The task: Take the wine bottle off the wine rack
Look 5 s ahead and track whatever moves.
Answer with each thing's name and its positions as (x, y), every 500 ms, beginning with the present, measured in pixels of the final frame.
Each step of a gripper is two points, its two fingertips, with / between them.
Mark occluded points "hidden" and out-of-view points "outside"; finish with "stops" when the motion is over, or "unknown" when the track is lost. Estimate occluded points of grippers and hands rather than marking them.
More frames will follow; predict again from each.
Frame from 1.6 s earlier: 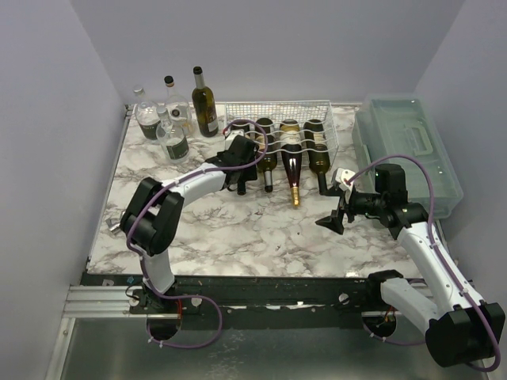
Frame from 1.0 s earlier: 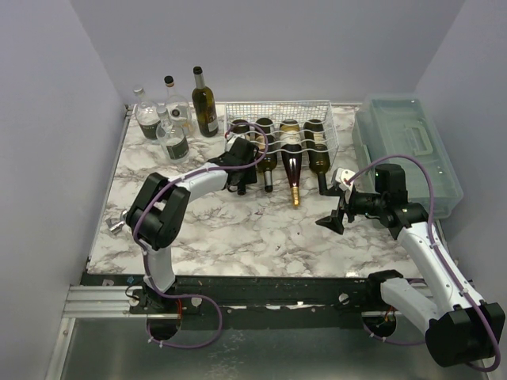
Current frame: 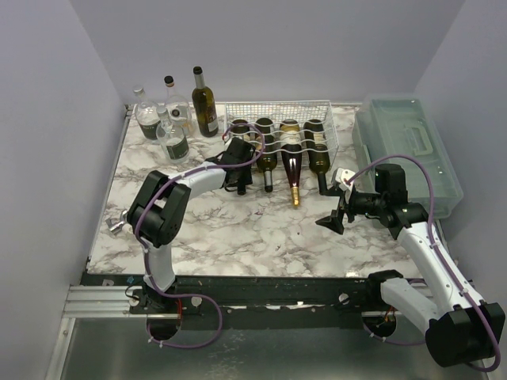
green wine bottle with white label: (241, 152) (240, 157) (239, 163) (237, 171) (235, 180) (233, 190) (236, 201) (239, 218) (260, 234) (278, 234) (283, 236)
robot's left gripper: (239, 182)/(248, 181) (239, 183)/(246, 182) (236, 191)/(243, 191) (233, 202)/(241, 202) (229, 210)/(236, 210) (225, 219)/(233, 220) (223, 232)/(231, 233) (224, 249)/(231, 250) (239, 262)/(246, 263) (258, 258)/(265, 260) (265, 259)/(271, 260)
robot's right gripper: (316, 221)/(324, 194) (317, 220)/(325, 193) (317, 220)/(325, 193) (317, 220)/(326, 193) (317, 220)/(326, 193) (317, 220)/(326, 193) (316, 223)/(322, 194) (313, 235)/(309, 203) (295, 246)/(283, 216) (288, 248)/(277, 219) (286, 248)/(277, 223)

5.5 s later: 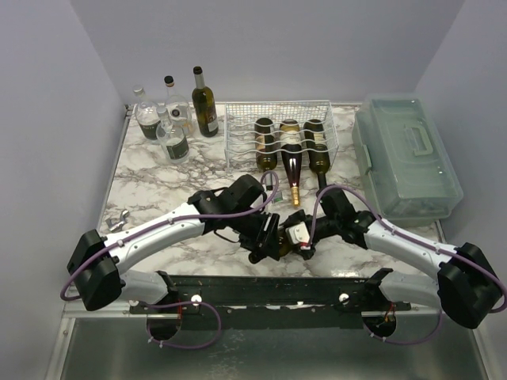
green wine bottle with white label: (286, 238) (290, 239) (294, 239) (296, 235) (298, 234) (298, 234) (298, 234) (297, 233) (295, 233) (273, 229) (252, 220)
robot's left gripper: (268, 256)/(279, 258) (264, 243)/(281, 249) (257, 218)/(272, 233) (239, 210)/(252, 238) (252, 213)/(263, 245) (272, 210)/(281, 243) (283, 212)/(290, 237) (288, 223)/(290, 231) (282, 221)/(285, 230) (265, 221)/(269, 230) (239, 207)/(245, 214)
robot's right gripper: (287, 250)/(279, 226) (293, 249)/(286, 226) (297, 251)/(290, 227) (297, 250)/(291, 226) (297, 250)/(291, 226) (297, 250)/(291, 226) (297, 249)/(291, 225) (297, 249)/(291, 225) (297, 249)/(290, 223) (299, 246)/(291, 215) (300, 245)/(293, 214)

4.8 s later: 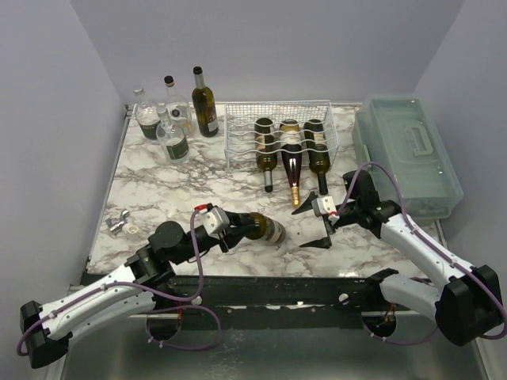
green wine bottle with white label: (260, 227) (240, 209) (220, 190) (209, 166) (206, 148) (206, 134) (203, 127) stops
robot's left gripper: (250, 215)/(254, 223) (225, 196)/(232, 202) (207, 175)/(214, 179) (198, 145)/(206, 147) (197, 124)/(205, 125) (198, 109)/(206, 110) (194, 101)/(202, 102) (194, 102)/(202, 103) (189, 93)/(201, 94) (180, 85)/(207, 86) (167, 82)/(198, 80)

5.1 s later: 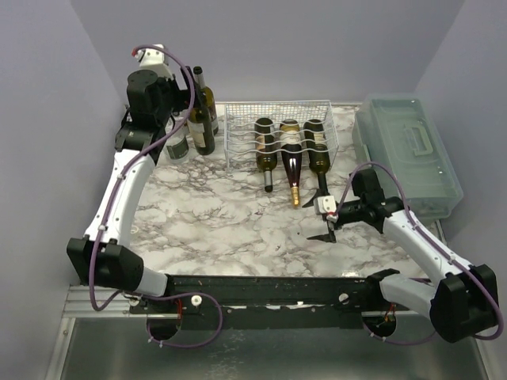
robot's left gripper: (165, 88)/(196, 85) (158, 137)/(188, 131) (177, 168)/(203, 169) (181, 167)/(207, 172) (183, 168)/(209, 174) stops
robot's right gripper: (308, 238)/(303, 207) (314, 225)/(314, 195) (318, 222)/(321, 191) (321, 214)/(331, 187) (330, 200)/(344, 177) (329, 187)/(345, 172) (312, 193)/(330, 178) (310, 184)/(333, 173) (313, 178)/(337, 173) (310, 181)/(330, 177) (310, 181)/(327, 179)

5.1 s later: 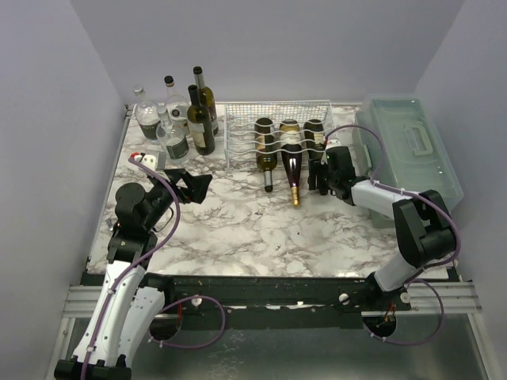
green wine bottle with dark and cream label: (318, 152) (318, 152) (318, 152) (317, 152) (316, 151) (319, 160) (322, 166) (324, 173) (327, 180) (326, 184) (324, 184)
robot's right gripper: (309, 180)/(326, 179) (308, 179)/(324, 178) (308, 181)/(323, 181) (309, 179)/(324, 180) (313, 180)/(321, 180) (318, 191)/(325, 192) (320, 196)/(327, 196) (326, 208)/(334, 208) (330, 215)/(337, 214) stops

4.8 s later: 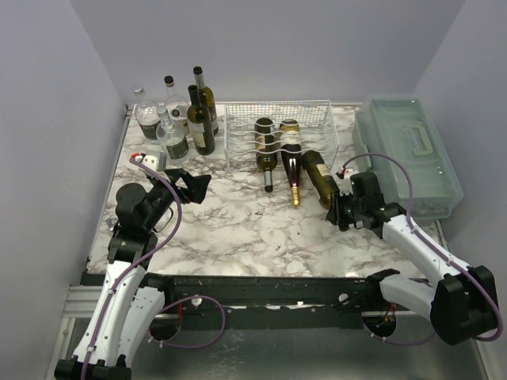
green wine bottle with dark and cream label: (325, 184) (323, 184) (318, 175) (311, 177) (304, 196) (302, 212) (301, 220) (300, 226) (299, 228) stops
robot's left gripper: (184, 169)/(210, 174) (184, 169)/(210, 175) (200, 172)/(223, 185) (221, 182)/(237, 206) (234, 193)/(246, 220) (244, 199)/(253, 224) (265, 205)/(271, 226) (285, 212)/(292, 229) (304, 217)/(310, 232) (314, 219)/(319, 232) (316, 224)/(319, 234)
robot's right gripper: (328, 216)/(336, 214) (330, 215)/(338, 214) (332, 209)/(340, 206) (331, 211)/(337, 206) (336, 216)/(338, 208) (340, 215)/(339, 206) (338, 210)/(334, 201) (334, 206)/(328, 198) stops

